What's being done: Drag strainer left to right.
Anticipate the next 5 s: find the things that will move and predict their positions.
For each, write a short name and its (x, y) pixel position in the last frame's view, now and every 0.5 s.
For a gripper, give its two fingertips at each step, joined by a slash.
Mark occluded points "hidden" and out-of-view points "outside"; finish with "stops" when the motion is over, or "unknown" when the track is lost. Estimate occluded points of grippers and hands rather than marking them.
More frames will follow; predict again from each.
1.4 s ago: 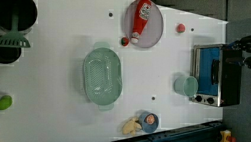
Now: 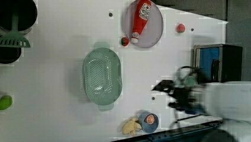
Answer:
green oval strainer: (102, 76) (102, 76) (102, 77) (104, 77) (109, 77) (116, 80) (126, 79) (137, 77) (147, 76) (155, 76) (163, 76)
black robot gripper: (152, 90)/(168, 105) (124, 83)/(136, 100) (100, 76)/(107, 95) (108, 70)/(113, 88) (113, 70)/(117, 88) (119, 72)/(121, 89) (127, 72)/(130, 89) (137, 71)/(139, 88) (146, 71)/(148, 87) (154, 70)/(156, 85) (162, 69)/(164, 84)

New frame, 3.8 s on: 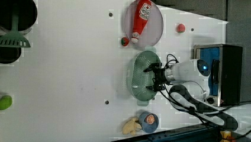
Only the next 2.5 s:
green oval strainer: (144, 76) (152, 76) (160, 76) (167, 76) stops
black robot gripper: (143, 71)/(146, 87) (151, 70)/(154, 86) (159, 69)/(162, 85) (166, 69)/(169, 84) (194, 66)/(198, 84) (218, 62)/(223, 83)

